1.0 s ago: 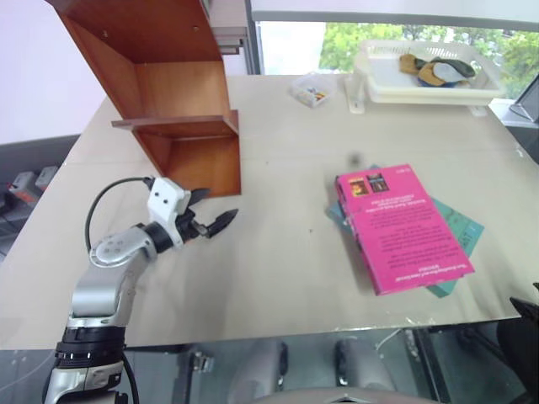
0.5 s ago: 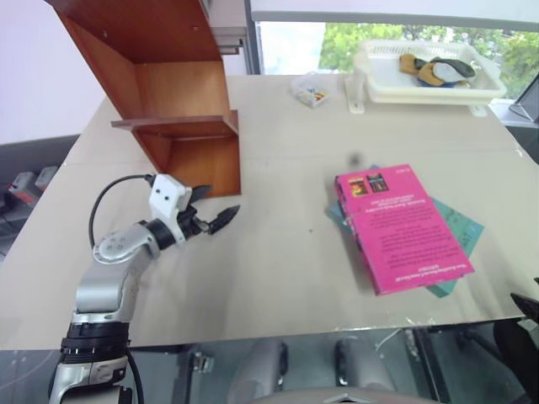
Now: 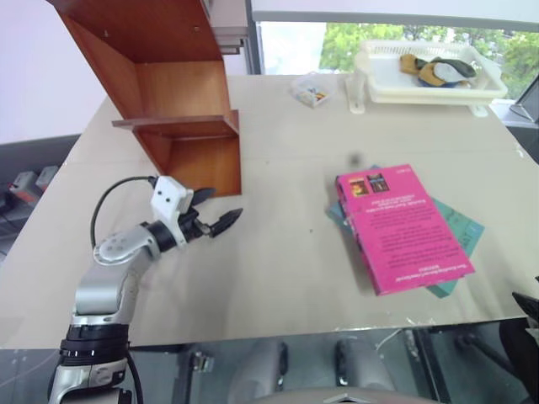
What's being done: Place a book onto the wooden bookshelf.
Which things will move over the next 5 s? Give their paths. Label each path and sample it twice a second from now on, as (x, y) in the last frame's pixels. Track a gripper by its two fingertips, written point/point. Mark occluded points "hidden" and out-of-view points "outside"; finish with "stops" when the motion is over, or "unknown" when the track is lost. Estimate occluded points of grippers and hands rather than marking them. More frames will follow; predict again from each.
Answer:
pink hardcover book: (400, 229) (400, 229) (400, 229) (394, 229) (360, 227) (317, 218) (321, 218) (335, 220) (341, 220) (344, 219) (348, 211)
teal paperback book: (405, 225) (405, 225) (405, 225) (400, 226) (370, 228) (333, 221) (332, 221) (334, 221) (339, 221) (342, 220) (344, 220)
left gripper: (216, 189)/(243, 209) (240, 194)/(261, 220) (244, 193)/(261, 224) (241, 185)/(252, 226) (241, 185)/(252, 227) (245, 187)/(258, 221) (266, 193)/(275, 202) (281, 198)/(280, 209) (300, 216)/(300, 227) (312, 228)/(307, 238) (314, 227)/(310, 232)
right gripper: (512, 292)/(536, 278) (535, 290)/(537, 277) (504, 242)/(535, 240) (476, 221)/(511, 222) (438, 227)/(467, 221) (411, 223)/(437, 215) (475, 237)/(496, 218) (483, 244)/(496, 219) (479, 252)/(486, 225) (481, 272)/(474, 237) (488, 282)/(480, 244)

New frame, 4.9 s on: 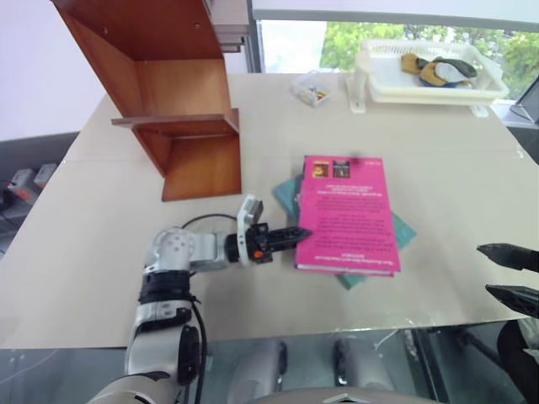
pink hardcover book: (346, 216) (358, 189) (369, 161) (363, 117) (318, 83) (259, 97) (213, 104) (192, 102) (176, 100) (169, 105) (166, 105)
left gripper: (312, 233)/(308, 238) (320, 203)/(317, 208) (327, 173)/(325, 178) (318, 114)/(317, 121) (275, 64)/(273, 76) (214, 77)/(212, 90) (171, 90)/(169, 101) (162, 95)/(161, 107) (154, 97)/(155, 110) (140, 94)/(146, 116) (100, 91)/(117, 128)
right gripper: (485, 286)/(477, 247) (501, 264)/(492, 229) (516, 241)/(507, 211) outside outside outside outside outside outside outside outside

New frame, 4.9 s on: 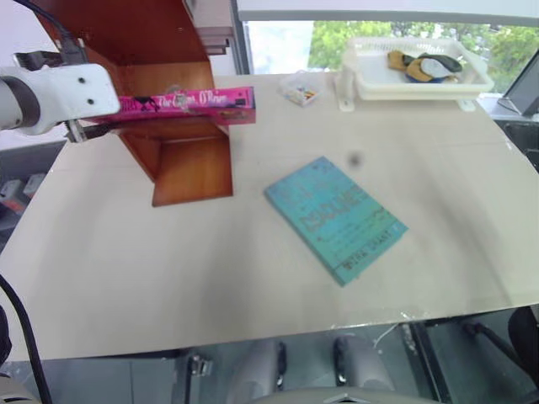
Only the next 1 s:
left gripper: (108, 88)/(121, 125) (70, 103)/(102, 144) (70, 171)/(102, 195)

